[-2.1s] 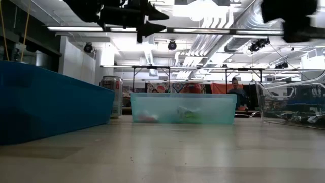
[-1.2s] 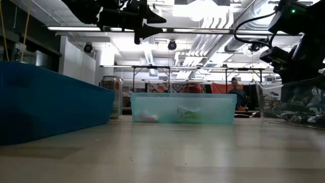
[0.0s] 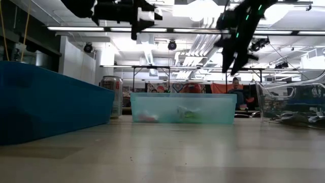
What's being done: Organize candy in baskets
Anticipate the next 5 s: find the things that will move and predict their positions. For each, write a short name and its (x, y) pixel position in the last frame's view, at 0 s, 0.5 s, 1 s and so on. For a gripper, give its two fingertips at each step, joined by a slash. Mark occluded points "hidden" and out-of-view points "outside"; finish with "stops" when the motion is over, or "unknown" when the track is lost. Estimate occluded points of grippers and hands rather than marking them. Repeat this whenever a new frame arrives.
dark candy packet: hidden hidden hidden hidden (207, 49) (230, 31) (296, 38) hidden hidden hidden hidden
robot's left gripper: (160, 22)/(162, 12) (150, 0)/outside (150, 0)/outside (150, 0)/outside (148, 15)/(151, 5) (148, 16)/(151, 7) stops
robot's right gripper: (224, 74)/(232, 76) (218, 105)/(225, 106) (218, 113)/(224, 113) (221, 111)/(221, 111) (211, 51)/(211, 51) (225, 37)/(225, 37) outside outside outside outside outside

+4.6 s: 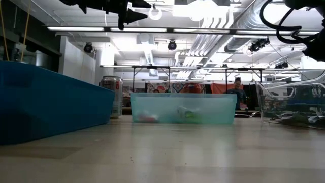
dark candy packet: (241, 116) (241, 116) (241, 116) (241, 116) (241, 114) (242, 108) (232, 66) (258, 49) (291, 58) (299, 80) (292, 104)
robot's right gripper: outside (324, 32)/outside (224, 62)/(234, 67) (229, 103)/(237, 102) (237, 118)/(242, 116) (239, 116)/(240, 115) (222, 64)/(222, 64) (247, 51)/(247, 51) (295, 55)/(295, 55) (280, 86)/(280, 86) (278, 92)/(284, 94)

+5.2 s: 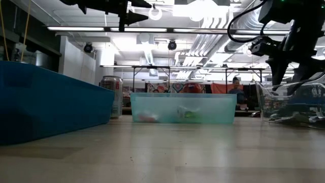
shiny dark candy packet: (256, 114) (256, 114) (256, 114) (256, 114) (256, 113) (256, 112) (237, 86) (194, 11) (178, 3) (188, 4) (278, 39)
robot's left gripper: (148, 18)/(151, 8) (148, 18)/(151, 8) (148, 18)/(151, 8) (144, 21)/(147, 11) (127, 28)/(131, 20) (125, 32)/(129, 25) (124, 27)/(127, 19) (133, 14)/(135, 5) (161, 5)/outside (161, 5)/outside (158, 11)/(160, 1)
robot's right gripper: (274, 91)/(288, 95) (240, 31)/(250, 39) (241, 61)/(252, 62) (246, 100)/(256, 100) (252, 110)/(262, 110) (261, 115)/(264, 114) (237, 84)/(237, 84) (195, 13)/(195, 13) (179, 3)/(179, 3) (186, 2)/(186, 2) (291, 37)/(291, 37)

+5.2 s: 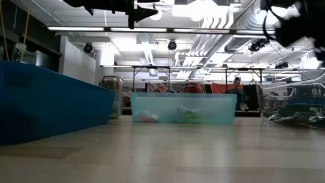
shiny dark candy packet: (321, 55) (317, 78) (316, 114) stops
robot's left gripper: (158, 12)/(160, 1) (158, 11)/(160, 1) (156, 9)/outside outside outside outside (98, 1)/(98, 1) (96, 12)/(96, 12) (97, 14)/(97, 14) (97, 13)/(97, 13) (100, 31)/(100, 31)
robot's right gripper: outside outside (297, 33)/(299, 47) outside/(218, 4) (214, 8)/(214, 9) (215, 7)/(215, 7) (220, 7)/(220, 7) outside (244, 2)/(244, 2) (240, 14)/(240, 14) (251, 22)/(251, 22)

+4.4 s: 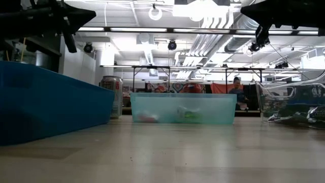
robot's left gripper: (97, 14)/(97, 14) (100, 26)/(100, 26) (98, 49)/(98, 48) (89, 71)/(89, 71) (88, 47)/(88, 47) (87, 44)/(87, 44) (86, 42)/(86, 42) (77, 34)/(77, 34) (82, 41)/(82, 41) stops
robot's right gripper: (240, 11)/(240, 11) (249, 18)/(249, 18) (255, 42)/(255, 42) (255, 47)/(255, 47) stops

